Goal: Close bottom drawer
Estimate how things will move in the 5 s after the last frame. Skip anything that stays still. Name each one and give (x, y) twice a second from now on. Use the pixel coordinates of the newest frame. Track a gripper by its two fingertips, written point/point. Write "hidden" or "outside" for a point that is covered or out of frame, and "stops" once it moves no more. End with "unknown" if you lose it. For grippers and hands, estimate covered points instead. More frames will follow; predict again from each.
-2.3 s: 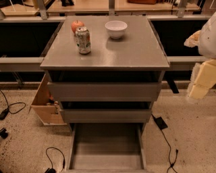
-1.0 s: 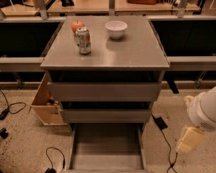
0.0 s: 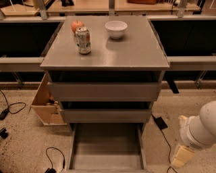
robot gripper with yellow fingers: (180, 117)/(173, 167) (174, 128)/(168, 170) (168, 139)/(162, 172) (164, 144)/(159, 172) (160, 150)/(156, 172) (155, 160)/(153, 172) outside outside outside outside (134, 172)/(134, 172)

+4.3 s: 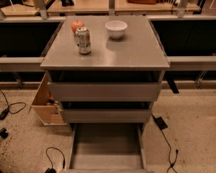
gray drawer: (107, 148) (107, 147) (107, 145) (107, 143) (107, 139) (107, 134) (106, 130) (106, 127) (107, 125) stops
robot gripper with yellow fingers: outside (134, 172)/(134, 172) (133, 172)/(133, 172) (131, 171)/(131, 172) (128, 167)/(128, 168) (126, 161)/(126, 163) (123, 156)/(123, 158) (122, 151)/(122, 152) (123, 145)/(123, 146) (124, 143)/(124, 144) (125, 142)/(125, 143)

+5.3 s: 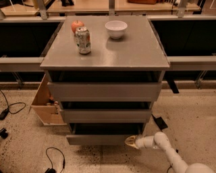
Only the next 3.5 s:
gray drawer: (107, 123) (107, 121) (107, 117) stops
robot gripper with yellow fingers: (125, 141)/(125, 143) (126, 139)/(125, 146) (129, 130)/(127, 156) (128, 131)/(126, 154) (131, 138)/(129, 151) (140, 144)/(139, 149) (157, 145)/(157, 147) (162, 142)/(161, 145)

